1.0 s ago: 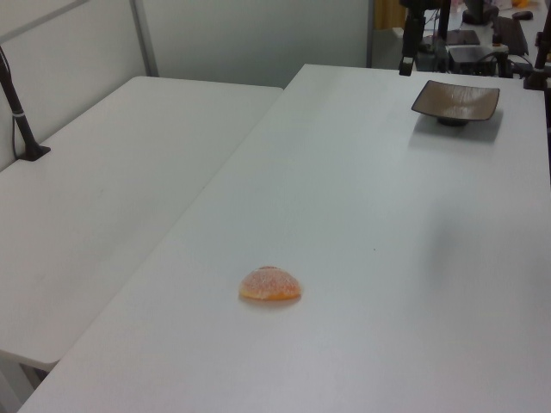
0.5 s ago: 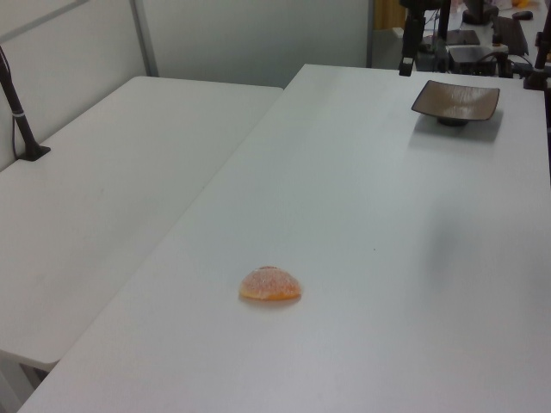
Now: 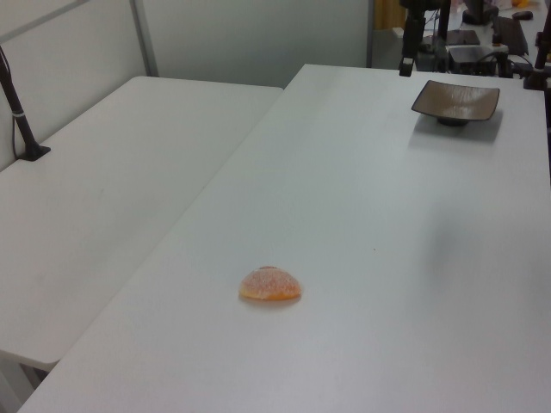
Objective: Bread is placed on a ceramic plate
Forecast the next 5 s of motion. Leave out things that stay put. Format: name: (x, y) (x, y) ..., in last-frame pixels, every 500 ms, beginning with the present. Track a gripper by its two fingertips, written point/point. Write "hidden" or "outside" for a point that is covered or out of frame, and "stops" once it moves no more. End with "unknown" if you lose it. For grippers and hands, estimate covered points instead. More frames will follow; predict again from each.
sugared bread roll: (270, 285) (270, 285) (270, 285) (270, 285) (270, 285) (270, 285) (270, 285) (267, 277) (265, 244) (300, 162) (347, 100)
gripper: (407, 64)/(404, 77) (400, 64)/(398, 78) (348, 92)/(347, 108) (302, 162)/(298, 182) (282, 221)/(278, 247) (271, 253)/(268, 281) (270, 267)/(269, 297) (268, 276)/(267, 294) (264, 245)/(262, 257) (299, 162)/(296, 171) (344, 94)/(341, 101)

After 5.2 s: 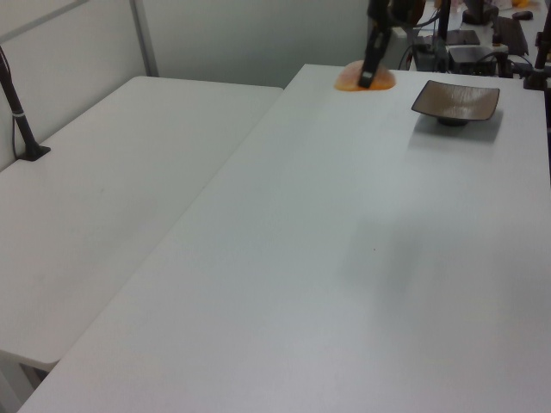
sugared bread roll: (365, 77) (413, 51) (445, 54) (454, 76) (453, 96) (457, 104) stops
gripper: (366, 80)/(364, 87) (413, 55)/(412, 61) (454, 52)/(455, 58) (453, 75)/(452, 83) (457, 98)/(456, 106) (459, 104)/(458, 114) (459, 99)/(458, 113) (461, 73)/(460, 89) (459, 37)/(453, 49) (443, 28)/(432, 39) (426, 45)/(418, 58)

